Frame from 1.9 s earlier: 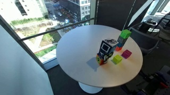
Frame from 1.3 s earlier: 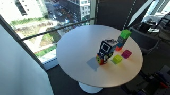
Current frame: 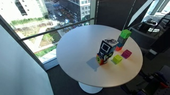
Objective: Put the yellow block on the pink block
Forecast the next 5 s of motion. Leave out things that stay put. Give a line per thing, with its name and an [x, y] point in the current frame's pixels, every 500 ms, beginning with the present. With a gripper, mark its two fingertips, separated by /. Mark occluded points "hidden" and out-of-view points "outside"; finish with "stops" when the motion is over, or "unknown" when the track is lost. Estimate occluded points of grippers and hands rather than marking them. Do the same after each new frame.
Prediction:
gripper: [161, 52]/[149, 59] [152, 41]/[139, 44] [147, 36]/[134, 39] [141, 36]/[131, 39] [140, 35]/[130, 38] [140, 37]/[130, 40] [138, 41]/[128, 44] [134, 44]/[126, 48] [134, 46]/[126, 49] [133, 47]/[126, 51] [130, 50]/[123, 54]

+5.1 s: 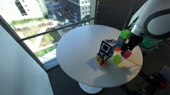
yellow block: [117, 59] [117, 59] [117, 59] [117, 59] [117, 59] [118, 58] [118, 56] [121, 52] [124, 51] [125, 51] [126, 51]
gripper: [130, 50]/[122, 54] [128, 53]/[120, 56] [125, 54]/[118, 58] [122, 55]/[115, 59] [120, 56]/[113, 59] [118, 56]/[114, 58] [119, 53]/[115, 56] [122, 50]/[118, 52] [124, 48]/[120, 50] [126, 48]/[122, 50] [127, 48]/[123, 50]

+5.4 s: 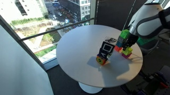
gripper: [128, 48]/[124, 50] [129, 48]/[124, 50] [129, 48]/[125, 50] [132, 47]/[126, 50] [134, 46]/[127, 49] [134, 44]/[127, 47] [136, 44]/[129, 47] [140, 41]/[133, 44] [146, 36]/[139, 40] [150, 33]/[142, 37] [153, 33]/[145, 36]

